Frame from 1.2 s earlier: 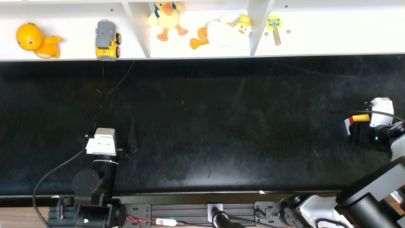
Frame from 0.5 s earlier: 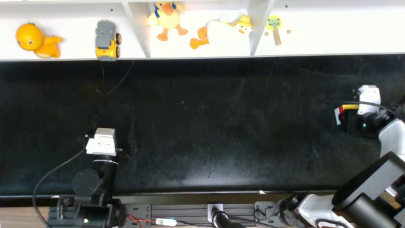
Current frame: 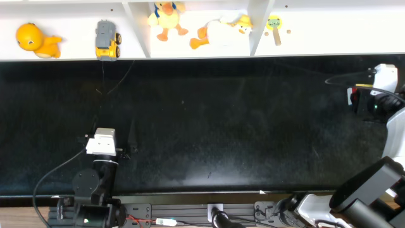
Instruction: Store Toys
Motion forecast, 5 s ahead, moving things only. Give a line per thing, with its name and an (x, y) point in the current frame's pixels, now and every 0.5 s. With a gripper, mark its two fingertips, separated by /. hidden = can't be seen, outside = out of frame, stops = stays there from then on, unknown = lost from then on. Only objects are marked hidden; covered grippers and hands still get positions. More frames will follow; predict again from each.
multicoloured puzzle cube: (360, 95) (357, 68) (352, 51) (349, 39) stops
robot's right gripper: (352, 97)/(369, 97) (349, 70)/(366, 69) (348, 46)/(365, 45) (342, 43)/(359, 42) (333, 44)/(364, 43) (323, 71)/(355, 69) (297, 90)/(331, 87) (292, 104)/(326, 108) (279, 115)/(313, 115) stops

